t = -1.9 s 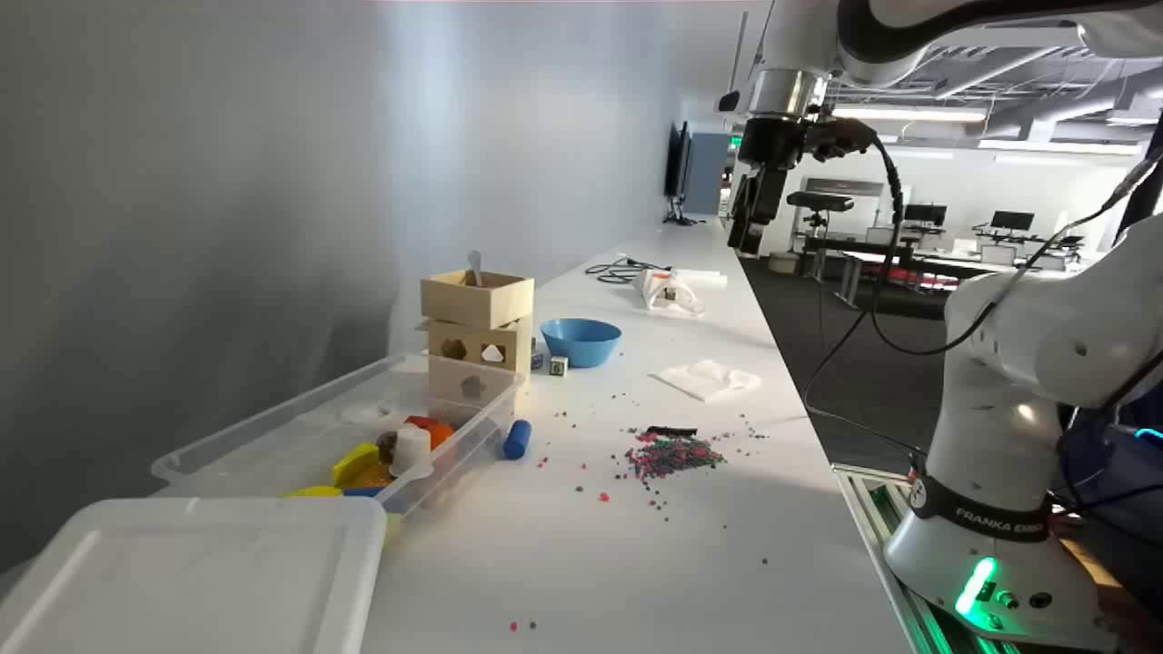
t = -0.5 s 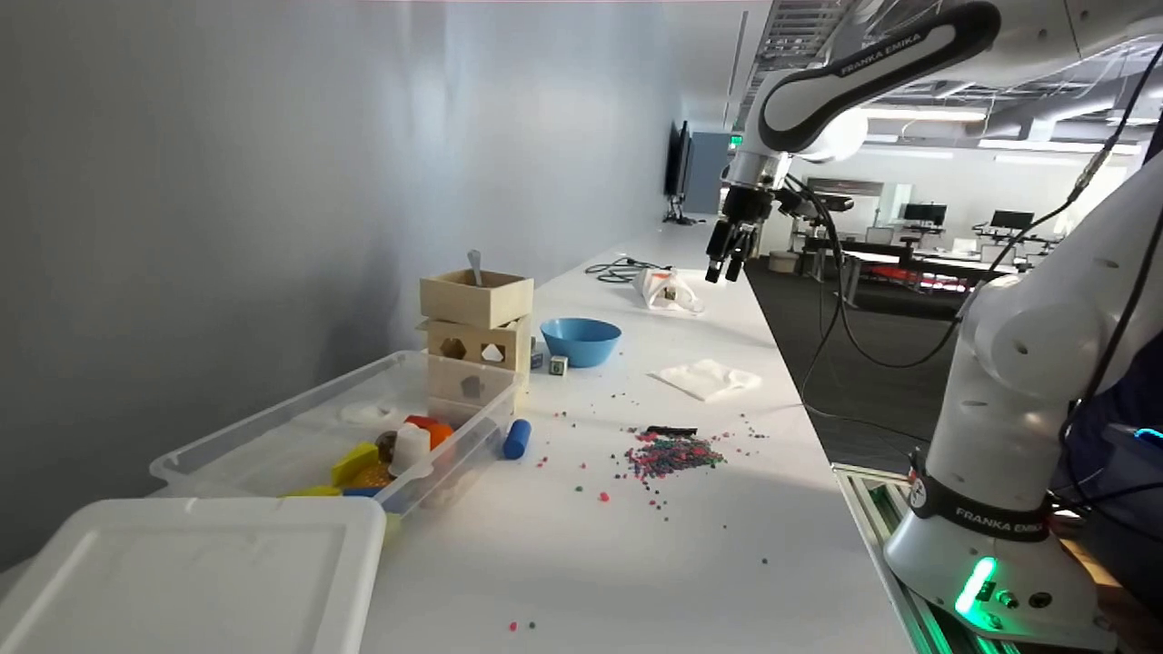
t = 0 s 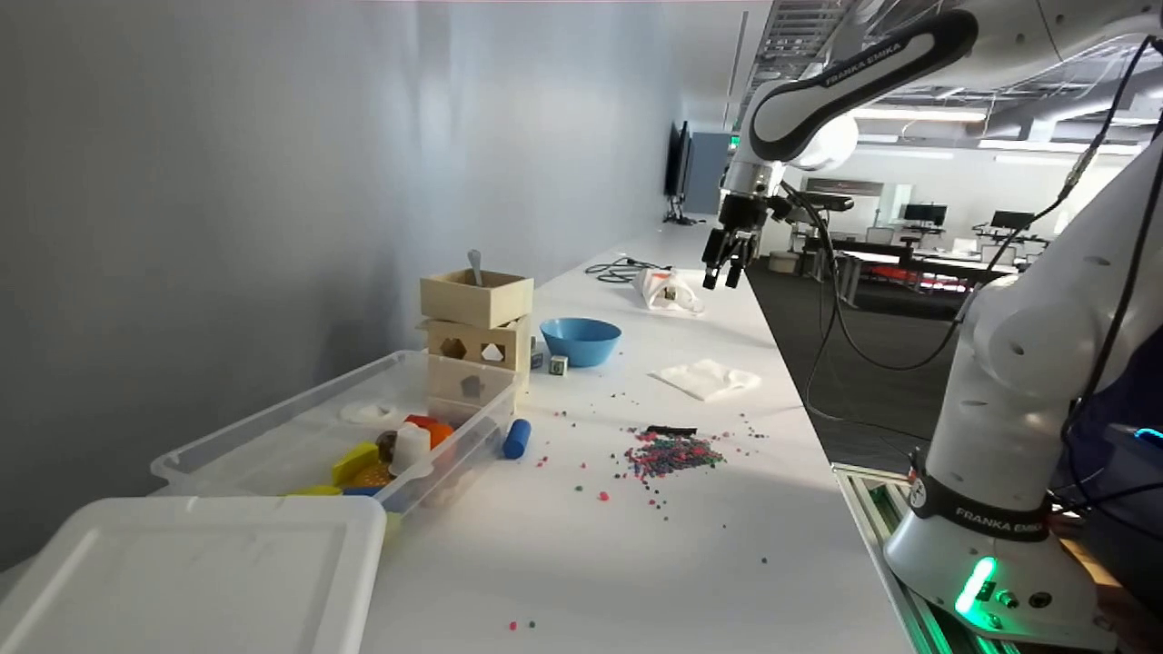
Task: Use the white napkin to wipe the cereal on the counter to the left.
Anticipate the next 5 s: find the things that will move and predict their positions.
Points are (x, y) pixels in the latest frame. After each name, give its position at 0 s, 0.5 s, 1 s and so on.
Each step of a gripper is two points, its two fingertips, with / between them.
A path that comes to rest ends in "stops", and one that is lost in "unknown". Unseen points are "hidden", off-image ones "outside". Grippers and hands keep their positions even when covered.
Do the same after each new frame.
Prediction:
gripper: (731, 287)/(710, 289) (713, 341)/(690, 345) (712, 362)/(688, 369) (712, 361)/(688, 368) (712, 361)/(688, 368) (715, 369)/(689, 379) (710, 373)/(684, 383) (692, 379)/(680, 383) (681, 385)/(679, 386) (702, 392)/(702, 392) (709, 401)/(709, 401)

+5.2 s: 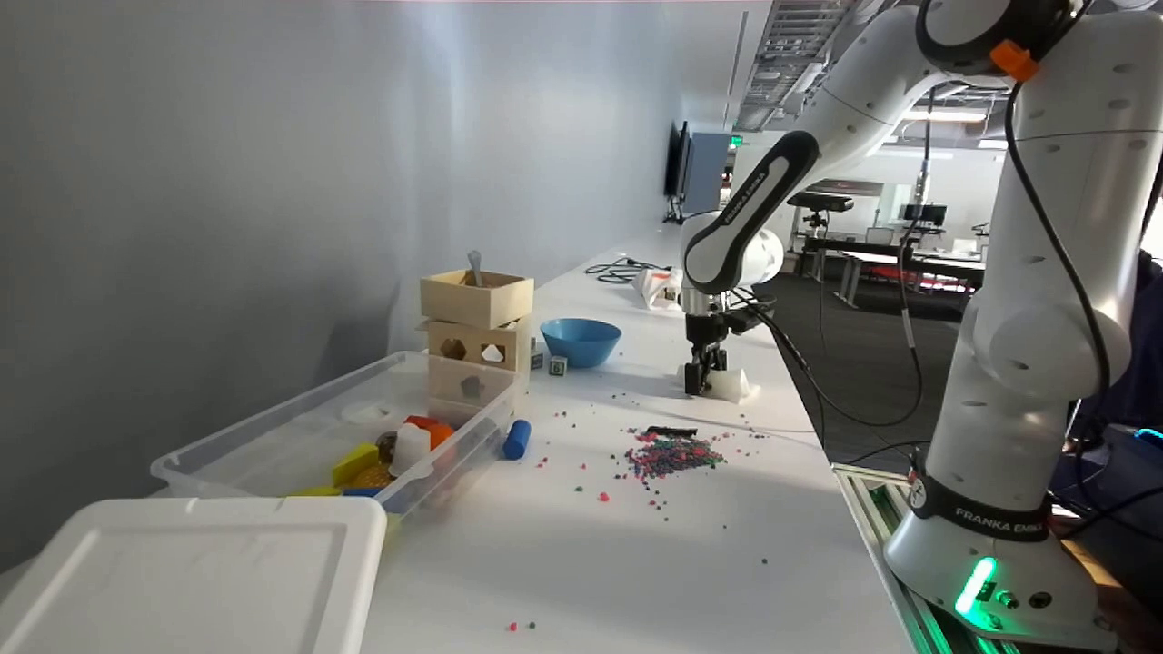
white napkin: (716, 383) (707, 382) (705, 380) (699, 378) stops
gripper: (708, 400)/(708, 400) (697, 394)/(697, 394) (691, 391)/(691, 391) (690, 387)/(685, 390) (693, 373)/(680, 387) (695, 367)/(681, 386) (695, 353)/(679, 370) (729, 342)/(710, 356) (722, 365)/(704, 372) (699, 366)/(685, 376) (694, 375)/(683, 386)

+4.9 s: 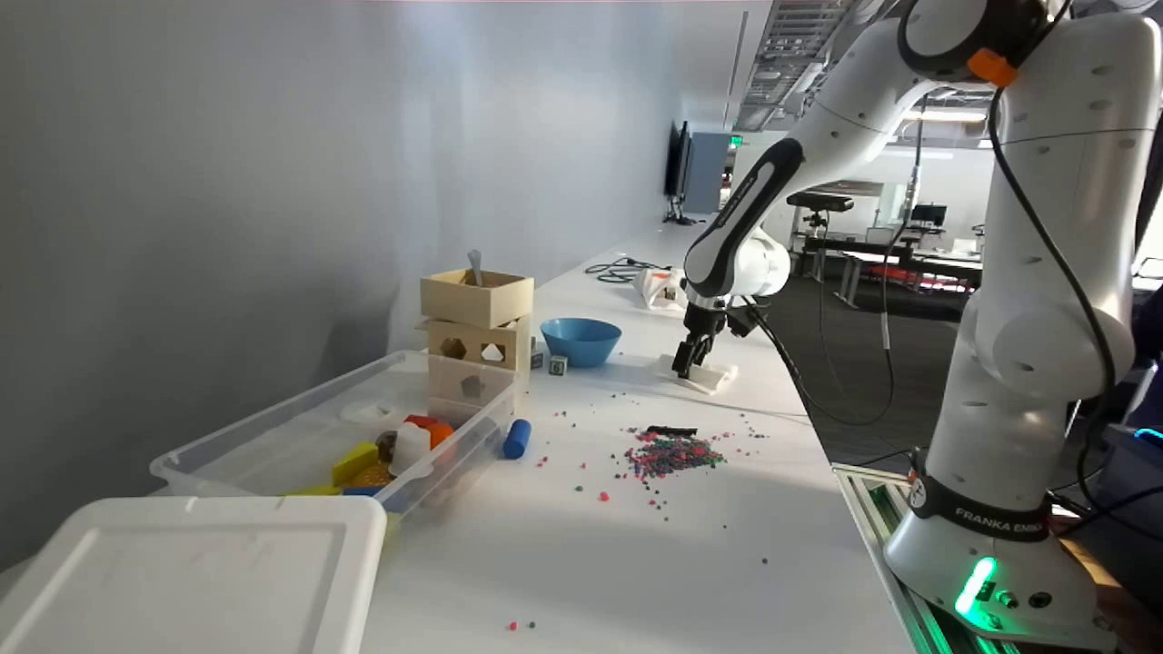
white napkin: (698, 374) (701, 359) (720, 359) (754, 370) (766, 386) (765, 385) (767, 389) (774, 404) (767, 412) (749, 417) (729, 423)
gripper: (694, 373)/(681, 385) (700, 360)/(695, 364) (711, 343)/(711, 344) (758, 366)/(758, 366) (760, 380)/(759, 380) (760, 376)/(760, 377) (760, 380)/(760, 380) (767, 398)/(767, 399) (756, 410)/(756, 411) (747, 414)/(747, 414) (716, 424)/(715, 425)

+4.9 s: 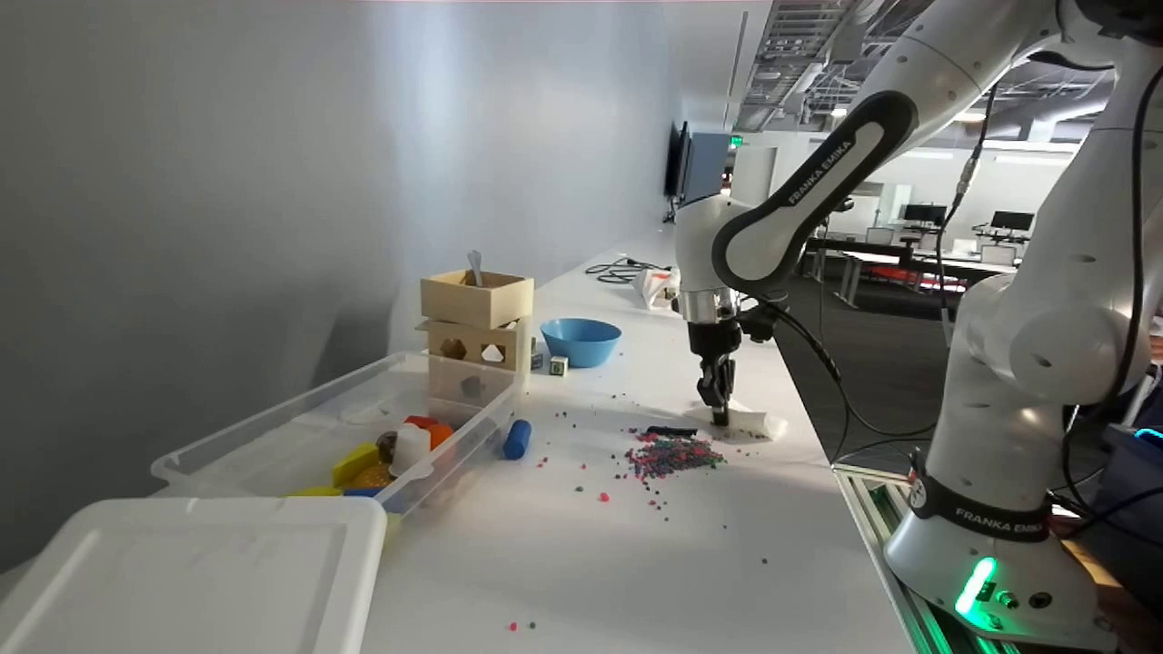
white napkin: (734, 421) (695, 431) (683, 434) (665, 397) (634, 336) (618, 336) (610, 341) (607, 346) (603, 347) (599, 336) (611, 334)
small black strip: (671, 431) (654, 436) (645, 440) stops
gripper: (721, 422)/(721, 422) (681, 439)/(681, 439) (670, 447)/(670, 448) (656, 382)/(655, 383) (630, 326)/(630, 326) (617, 327)/(617, 328) (601, 333)/(602, 334) (601, 332)/(601, 333) (595, 339)/(596, 340) (587, 313)/(587, 314) (609, 318)/(609, 319)

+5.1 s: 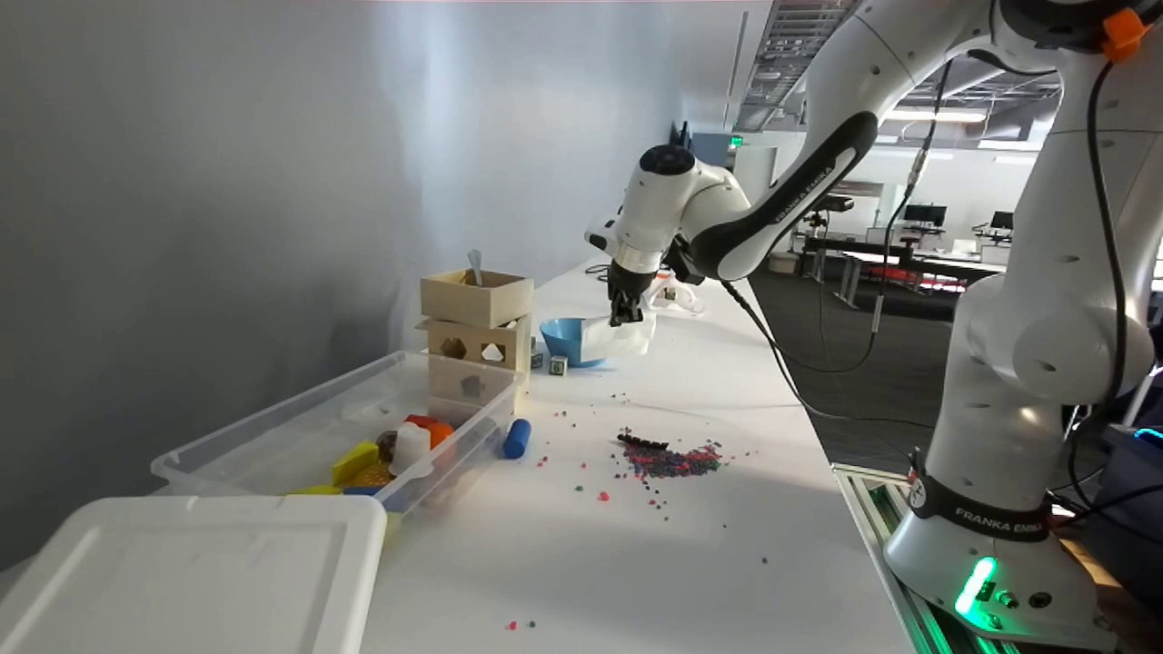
white napkin: (618, 336) (617, 337) (611, 343) (611, 358) (622, 367) (621, 381) (607, 399) (586, 407) (589, 423) (644, 412) (617, 372)
gripper: (614, 322)/(614, 323) (613, 322)/(614, 323) (608, 329)/(608, 329) (607, 357)/(607, 357) (626, 374)/(626, 374) (626, 388)/(626, 389) (611, 414)/(611, 415) (588, 418)/(589, 419) (595, 430)/(596, 431) (649, 410)/(650, 410) (626, 364)/(627, 364)

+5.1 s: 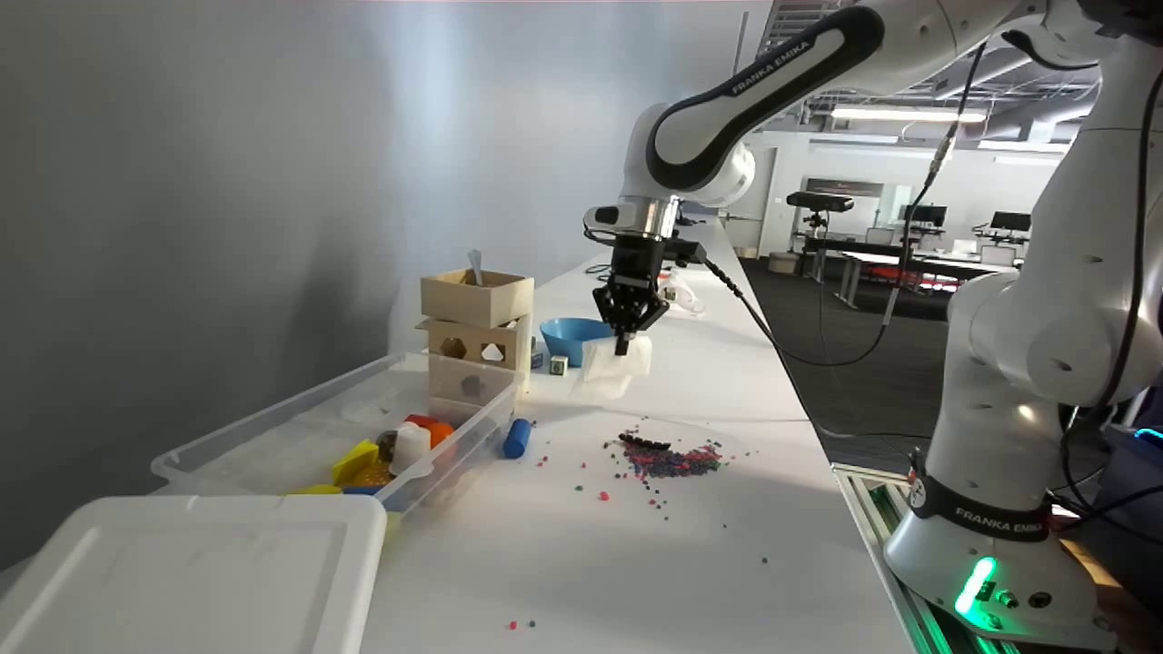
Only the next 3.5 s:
white napkin: (612, 367) (609, 360) (623, 367) (658, 364) (629, 378) (608, 418) (588, 458) (569, 496)
gripper: (620, 355)/(621, 355) (614, 347)/(615, 347) (639, 346)/(640, 347) (668, 346)/(669, 346) (637, 355)/(639, 356) (599, 386)/(600, 386) (597, 407)/(598, 407) (581, 462)/(582, 462)

